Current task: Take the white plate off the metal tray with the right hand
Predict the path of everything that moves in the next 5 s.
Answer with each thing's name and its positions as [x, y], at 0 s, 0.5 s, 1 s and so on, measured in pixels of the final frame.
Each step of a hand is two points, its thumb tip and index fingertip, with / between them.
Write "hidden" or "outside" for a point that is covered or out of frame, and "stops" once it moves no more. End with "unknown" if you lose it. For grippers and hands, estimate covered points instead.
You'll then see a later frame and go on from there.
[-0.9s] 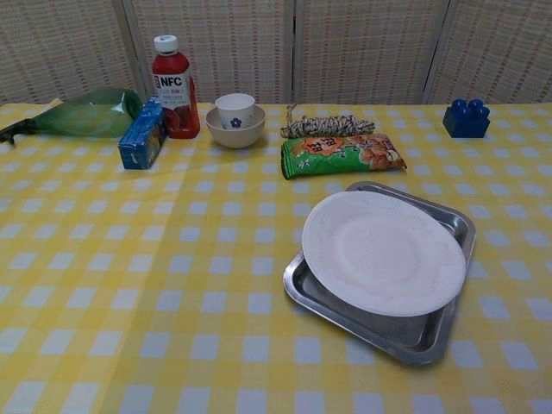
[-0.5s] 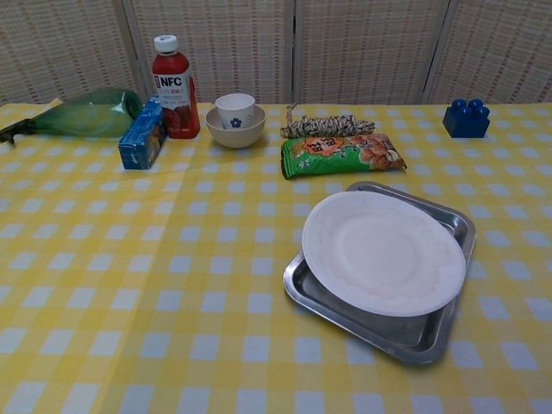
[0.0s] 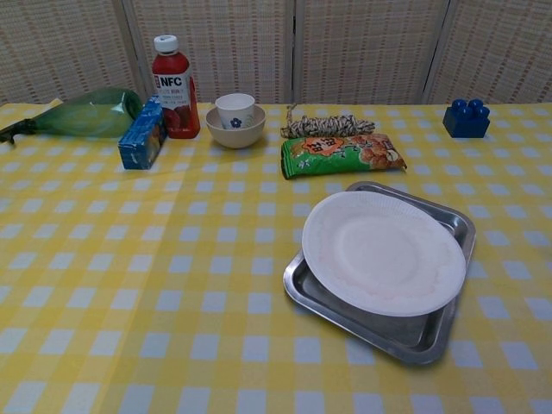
white paper plate: [384, 253] [384, 253] [384, 253] [384, 253] [384, 253] [384, 252] [384, 248] [383, 236] [382, 224] [383, 216] [387, 206]
right robot hand: outside [481, 260]/[467, 223] [450, 295]/[432, 256] [429, 306]/[411, 267] [426, 320]/[408, 279] [427, 323]/[408, 284] [424, 314]/[406, 274] [421, 294]/[406, 260] [417, 274]/[406, 252] [415, 253]/[409, 241] [419, 225]/[418, 217]

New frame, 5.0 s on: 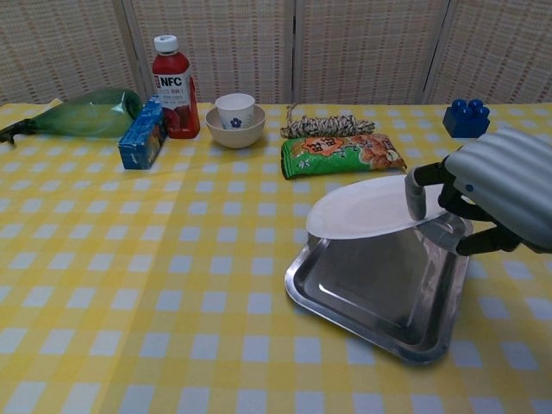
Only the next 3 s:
white paper plate: [387, 206] [403, 166] [358, 152] [284, 166] [227, 176] [225, 206] [229, 221]
right robot hand: [419, 225]/[418, 217] [441, 173]/[439, 167] [396, 158]/[393, 151] [313, 163]/[310, 157] [258, 170]/[254, 164] [261, 208]/[231, 173] [292, 218]/[221, 139]

